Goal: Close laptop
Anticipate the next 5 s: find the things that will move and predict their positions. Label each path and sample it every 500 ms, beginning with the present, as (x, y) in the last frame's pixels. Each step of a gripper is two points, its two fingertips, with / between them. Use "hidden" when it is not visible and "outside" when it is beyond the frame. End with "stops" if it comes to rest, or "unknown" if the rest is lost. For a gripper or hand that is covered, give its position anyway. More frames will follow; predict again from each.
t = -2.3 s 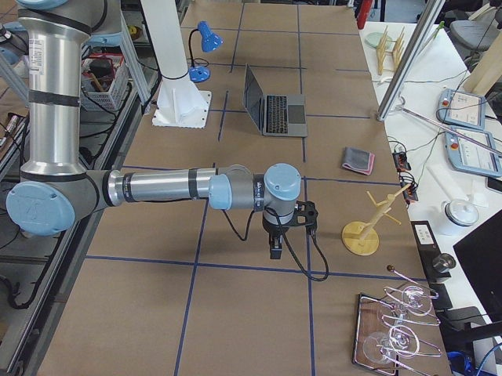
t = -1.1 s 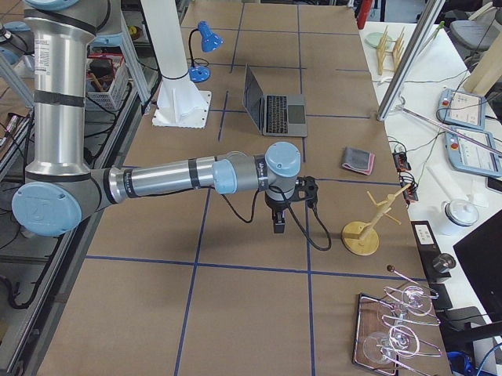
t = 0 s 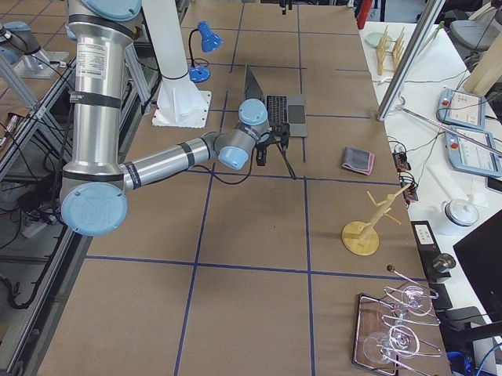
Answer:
robot's left gripper: (290, 13)/(284, 17) (275, 31)/(270, 31) (263, 46)/(259, 45) (254, 62)/(254, 62) (246, 73)/(246, 73) (239, 75)/(239, 75) (239, 73)/(239, 73) (241, 72)/(241, 72) (242, 72)/(242, 72) (249, 72)/(249, 72) (256, 71)/(256, 71)
robot's right gripper: (265, 140)/(263, 161) (249, 124)/(246, 143) (233, 126)/(231, 138) (227, 127)/(227, 127) (231, 117)/(231, 117) (234, 110)/(234, 110) (234, 109)/(234, 109) (236, 110)/(236, 110) (239, 109)/(239, 109) (244, 108)/(244, 108) (249, 104)/(249, 104)

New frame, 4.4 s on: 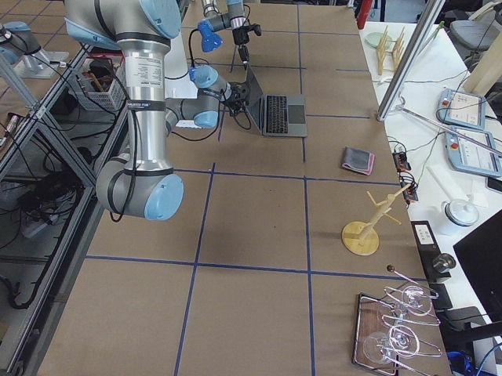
grey laptop: (275, 108) (278, 108) (282, 107) (283, 107) (284, 107) (285, 111) (285, 113) stops
robot's left gripper: (247, 72)/(247, 72) (255, 72)/(255, 72) (263, 70)/(263, 70) (270, 74)/(270, 74) (279, 80)/(279, 80) (289, 89)/(289, 89) (294, 94)/(294, 94) (300, 78)/(300, 80) (301, 44)/(300, 53) (301, 9)/(296, 18) outside
robot's right gripper: (243, 109)/(243, 109) (247, 105)/(247, 105) (259, 103)/(259, 103) (276, 105)/(276, 105) (290, 110)/(290, 110) (299, 118)/(299, 118) (305, 125)/(305, 125) (311, 124)/(309, 134) (317, 141)/(317, 158) (314, 184)/(319, 205) (289, 225)/(294, 251)

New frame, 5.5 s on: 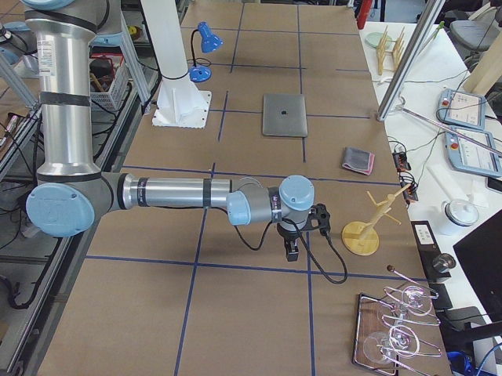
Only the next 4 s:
robot's right gripper: (285, 230)/(289, 256) (285, 235)/(289, 262) (283, 236)/(287, 263) (274, 242)/(280, 269) (273, 242)/(278, 270) (273, 241)/(278, 269) stops

